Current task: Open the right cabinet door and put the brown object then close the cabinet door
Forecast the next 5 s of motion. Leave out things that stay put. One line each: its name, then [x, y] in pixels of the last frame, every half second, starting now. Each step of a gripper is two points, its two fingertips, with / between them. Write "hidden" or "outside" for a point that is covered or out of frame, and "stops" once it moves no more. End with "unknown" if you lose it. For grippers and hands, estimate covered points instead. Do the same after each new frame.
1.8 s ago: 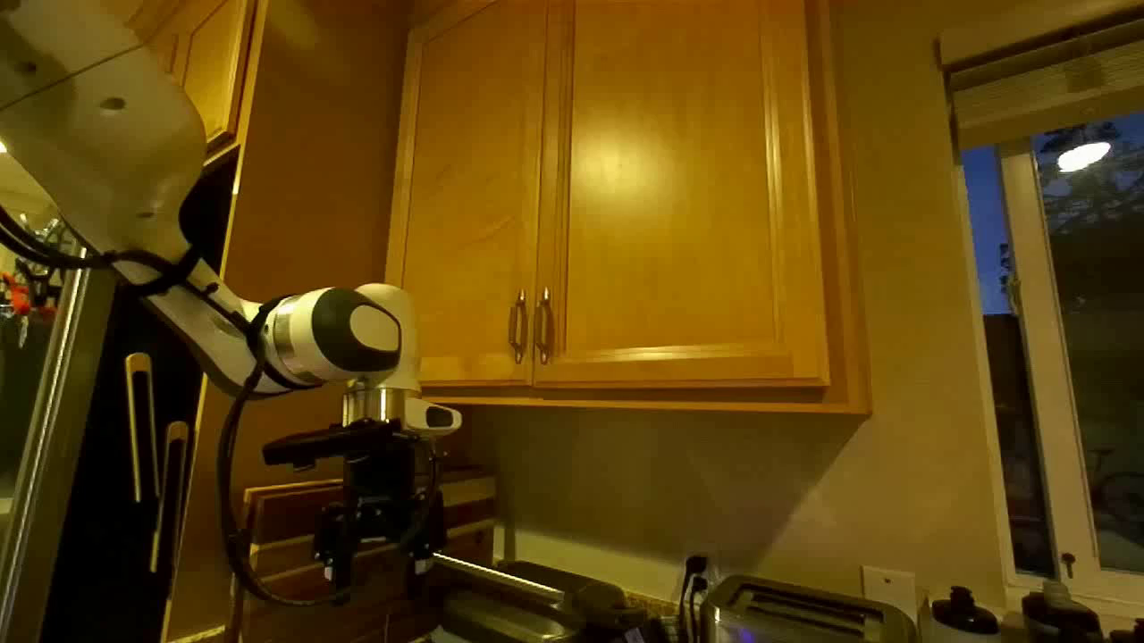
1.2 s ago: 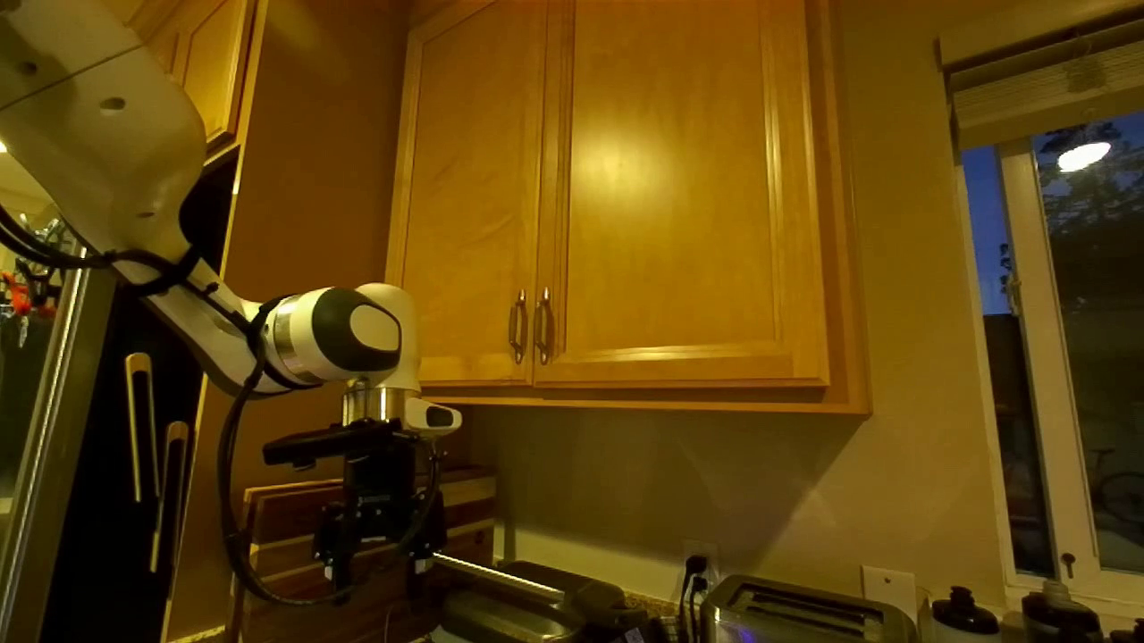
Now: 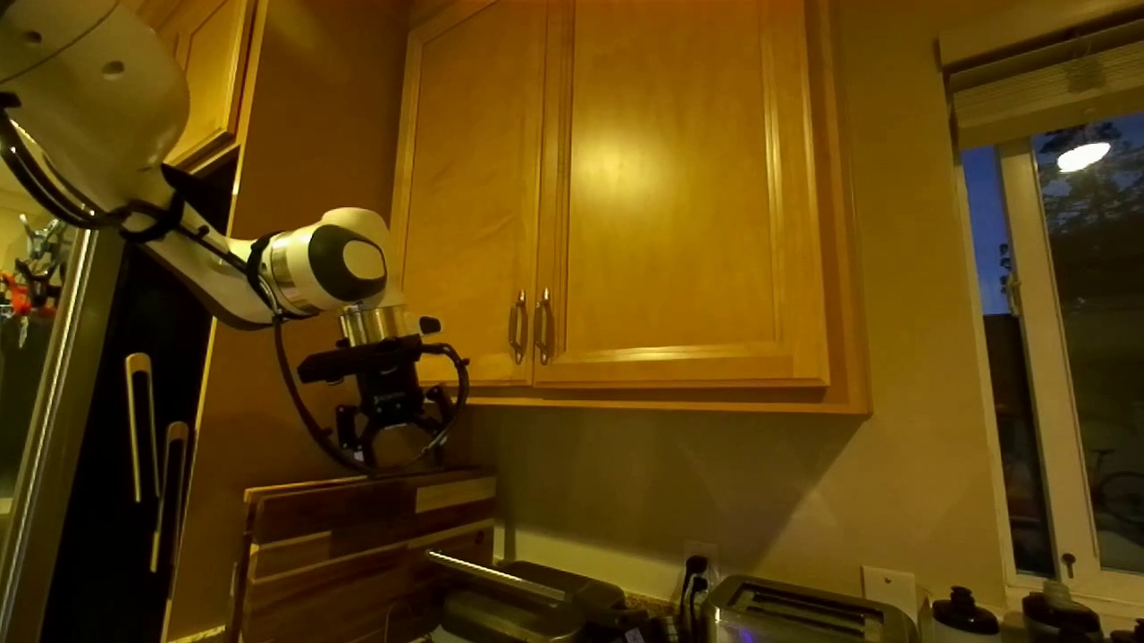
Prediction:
wooden cabinet door with metal handle: [679, 179] [679, 179] [679, 179] [679, 179] [679, 179] [679, 179] [679, 179] [679, 179] [675, 179] [661, 177] [650, 175]
gripper: [439, 461]/[376, 474] [479, 411]/[423, 424] [488, 394]/[435, 409] [511, 375]/[469, 385] [538, 341]/[504, 348] [556, 334]/[523, 335] [555, 339]/[534, 338] [545, 339]/[538, 339] [542, 339]/[534, 340] [511, 329]/[503, 330] [488, 313]/[479, 315]

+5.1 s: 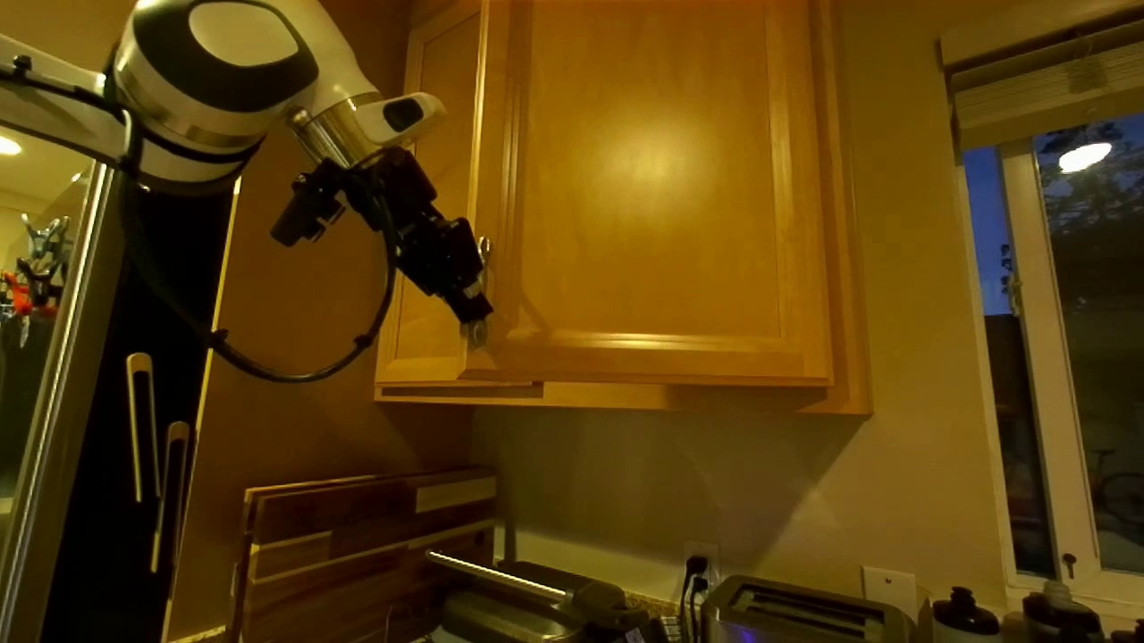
wooden cabinet door with metal handle: [647, 175] [653, 175] [654, 177] [656, 177] [658, 177] [661, 177] [657, 177] [644, 173] [645, 170] [721, 163] [809, 156]
gripper: [485, 314]/[473, 318] [422, 376]/[384, 389] [440, 340]/[406, 353] [494, 329]/[477, 335] [524, 326]/[510, 334] [528, 323]/[518, 333] [518, 319]/[512, 334] [477, 292]/[487, 326] [407, 233]/[441, 307] [404, 256]/[402, 325] [467, 318]/[434, 352]

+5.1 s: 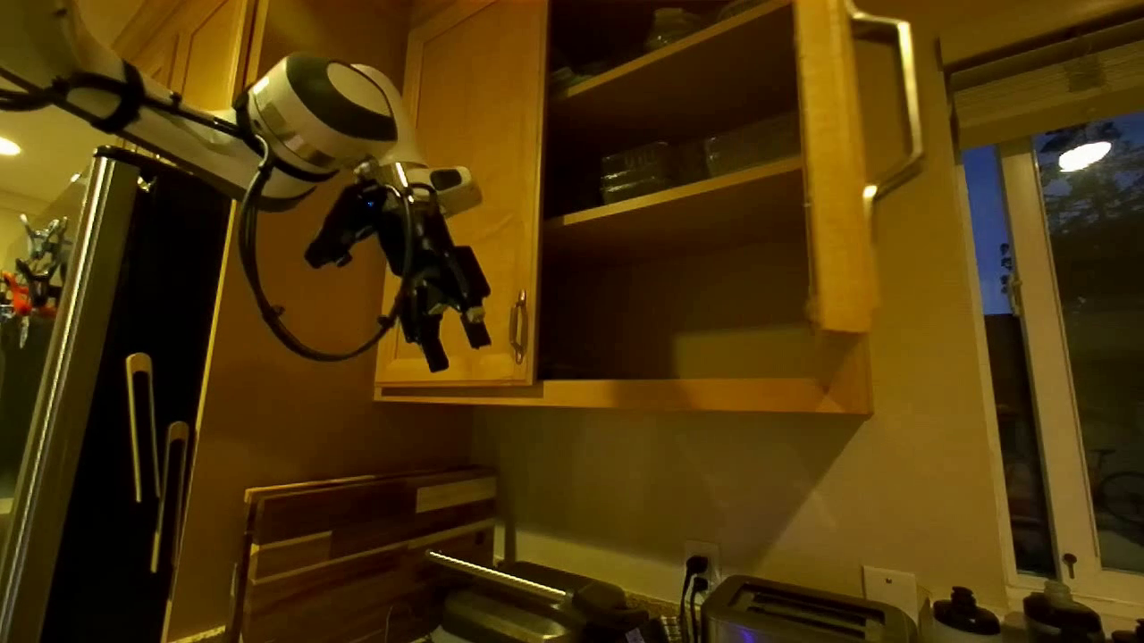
wooden cabinet door with metal handle: [833, 154] [942, 164] [894, 164] [939, 164] [947, 164] [955, 164] [961, 164] stops
gripper: [482, 345]/[443, 368] [475, 440]/[427, 432] [452, 465]/[398, 451] [435, 465]/[377, 450] [362, 432]/[291, 422] [305, 393]/[232, 387] [297, 390]/[225, 384] [254, 390]/[178, 383] [191, 369]/[110, 371] [171, 377]/[97, 384] [164, 368]/[99, 372]

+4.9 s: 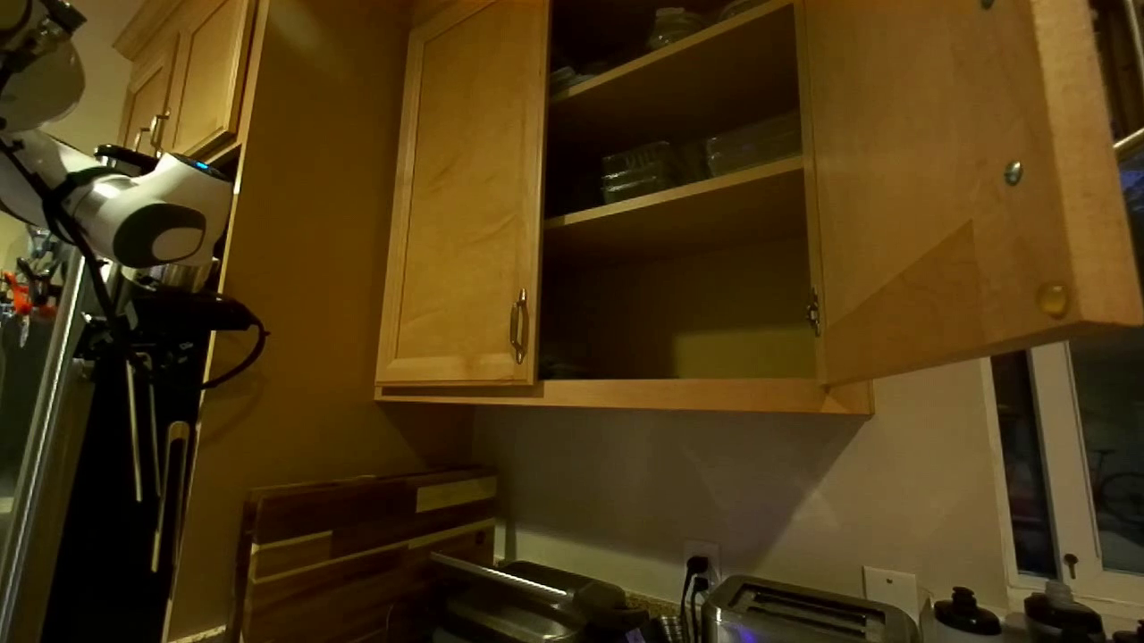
brown wooden tongs: [141, 425] [141, 425] [136, 427] [147, 428] [200, 434] [281, 429] [336, 411] [343, 411] [393, 405] [500, 367] [583, 330]
gripper: [166, 370]/[96, 374] [160, 368]/[119, 369] [153, 366]/[131, 367] [163, 367]/[141, 367] [218, 373]/[197, 372] [292, 368]/[271, 370] [341, 354]/[320, 358] [340, 357]/[319, 361] [369, 356]/[348, 361] [459, 328]/[445, 335] [525, 301]/[520, 309]

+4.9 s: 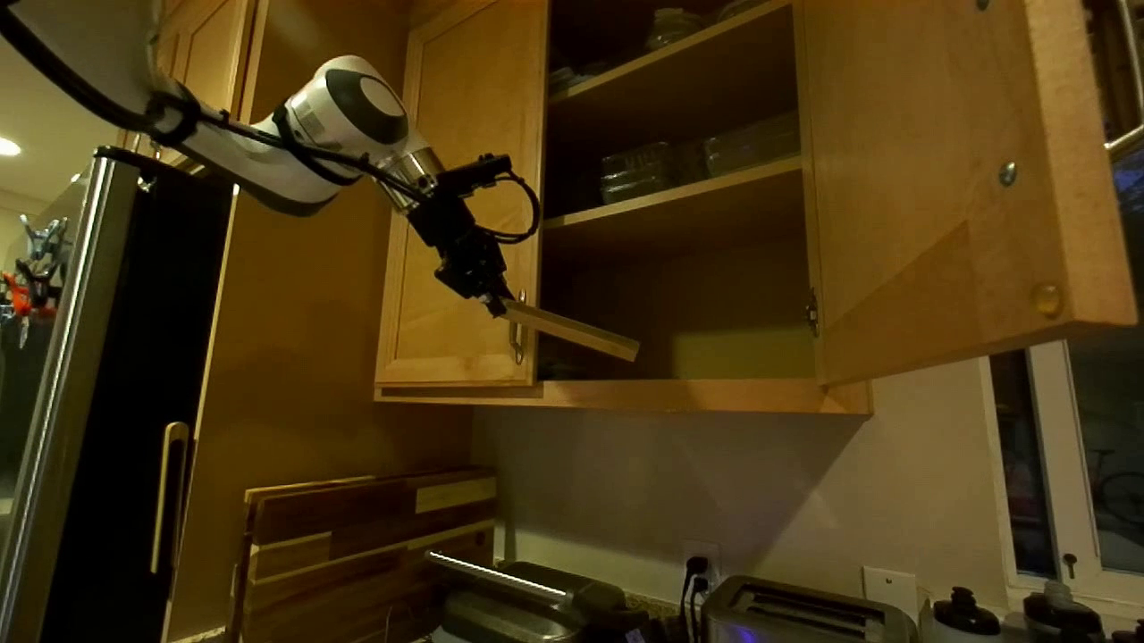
brown wooden tongs: [570, 330] [619, 329] [635, 347] [650, 359] [656, 361] [656, 361] [656, 370] stops
gripper: [509, 305]/[501, 313] [565, 306]/[561, 316] [584, 329]/[579, 338] [601, 347]/[596, 357] [604, 349]/[599, 359] [603, 349]/[598, 359] [600, 351]/[593, 364] [584, 348]/[571, 368] [573, 325]/[549, 353] [533, 363]/[489, 383] [479, 418]/[417, 429]

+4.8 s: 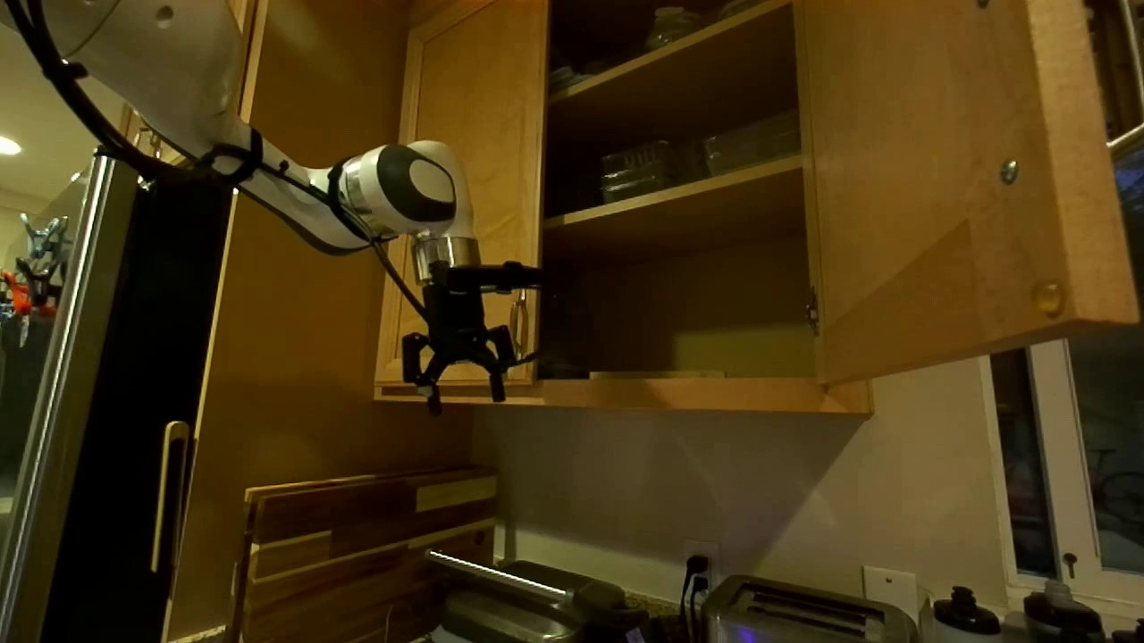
gripper: [498, 402]/[441, 415] [466, 422]/[401, 433] [464, 431]/[393, 439] [434, 459]/[355, 458] [387, 489]/[309, 479] [380, 486]/[305, 476] [470, 459]/[404, 458] [548, 391]/[483, 411] [557, 390]/[493, 411] [621, 358]/[554, 384] [793, 221]/[680, 306]

